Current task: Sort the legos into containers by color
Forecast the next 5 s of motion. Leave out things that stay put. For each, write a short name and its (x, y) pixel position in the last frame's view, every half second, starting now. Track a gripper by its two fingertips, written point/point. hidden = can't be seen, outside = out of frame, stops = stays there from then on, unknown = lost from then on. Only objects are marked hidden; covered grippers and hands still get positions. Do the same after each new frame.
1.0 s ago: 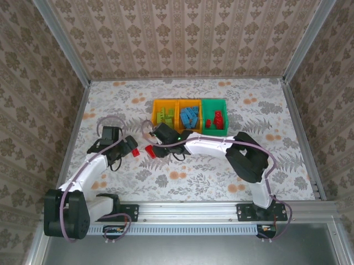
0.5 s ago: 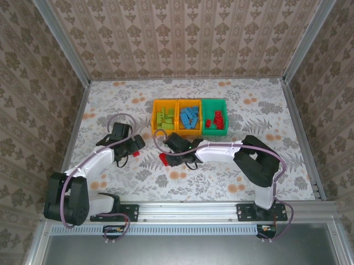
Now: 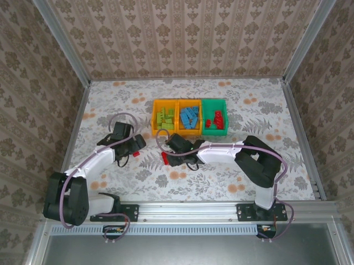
long red lego brick: (165, 158) (166, 158) (166, 157) (166, 157) (167, 158) (174, 155) (192, 137) (209, 119) (212, 115) stops
robot's left gripper: (123, 152)/(140, 143) (129, 148)/(147, 141) (139, 146)/(157, 141) (160, 152)/(178, 150) (162, 155)/(175, 154) (172, 152)/(176, 151) (199, 120)/(203, 119) (209, 107)/(215, 105) (199, 109)/(217, 108) (129, 148)/(148, 141) (121, 159)/(137, 152)
robot's right gripper: (171, 159)/(178, 155) (175, 157)/(179, 155) (198, 130)/(203, 129) (213, 118)/(218, 118) (211, 115)/(224, 116) (220, 115)/(234, 117) (231, 126)/(245, 129) (235, 132)/(249, 137) (234, 134)/(247, 139) (231, 134)/(244, 139) (231, 134)/(244, 139)

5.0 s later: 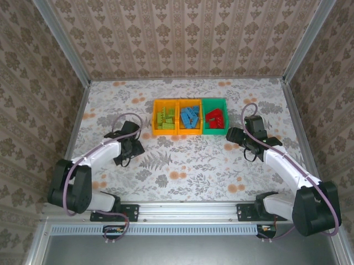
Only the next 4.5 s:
small red lego brick: hidden (136, 151) (139, 148) hidden (212, 115) (213, 124) stops
robot's left gripper: (121, 159)/(137, 152) (130, 155)/(141, 150) (143, 141)/(149, 139) (196, 106)/(202, 106) (206, 109)/(218, 109) (194, 105)/(211, 107) (130, 117)/(151, 119) (101, 133)/(121, 131) (104, 130)/(123, 128) (105, 127)/(124, 126)
robot's right gripper: (231, 134)/(244, 139) (231, 134)/(245, 139) (233, 134)/(247, 139) (237, 136)/(251, 142) (239, 137)/(253, 143) (241, 137)/(259, 143) (244, 130)/(264, 132) (239, 124)/(258, 125) stops

